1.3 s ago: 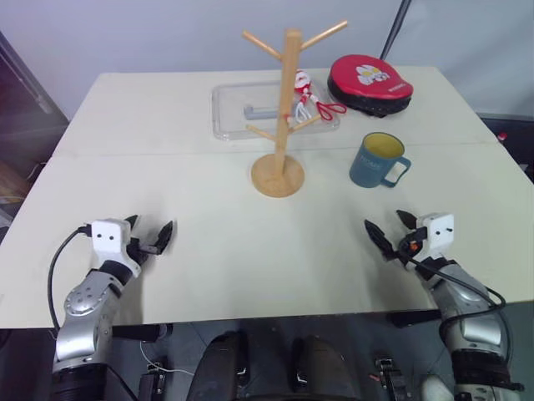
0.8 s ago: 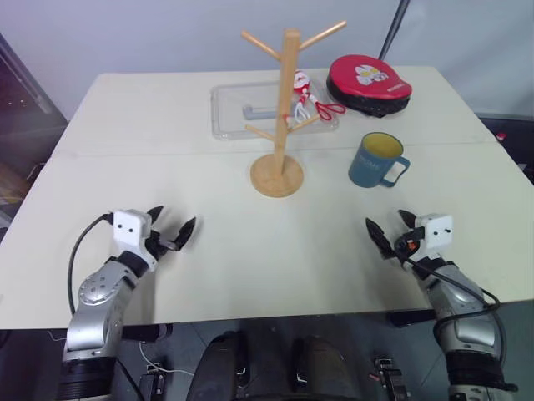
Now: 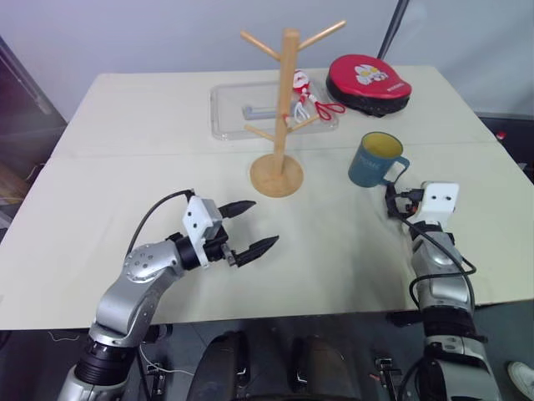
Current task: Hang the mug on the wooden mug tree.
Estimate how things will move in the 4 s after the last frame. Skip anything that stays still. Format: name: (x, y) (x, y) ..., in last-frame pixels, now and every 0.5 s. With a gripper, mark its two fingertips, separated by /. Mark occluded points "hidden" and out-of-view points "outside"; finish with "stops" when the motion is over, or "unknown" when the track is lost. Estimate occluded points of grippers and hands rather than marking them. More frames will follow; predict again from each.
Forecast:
blue mug with yellow interior: (378, 160) (378, 160) (377, 166) (324, 178) (278, 175) (272, 163) (265, 150) (258, 146) (274, 146)
left gripper: (255, 202)/(279, 236) (255, 204)/(278, 238) (255, 203)/(278, 237) (231, 195)/(254, 226) (207, 182)/(233, 210) (202, 166)/(229, 197) (198, 151)/(225, 184) (200, 144)/(228, 178) (191, 147)/(220, 176)
right gripper: (390, 181)/(422, 183) (389, 173)/(411, 174) (391, 171)/(404, 168) (342, 169)/(350, 163) (298, 156)/(304, 149) (290, 144)/(296, 137) (282, 133)/(288, 124) (278, 136)/(287, 121) (304, 141)/(322, 118)

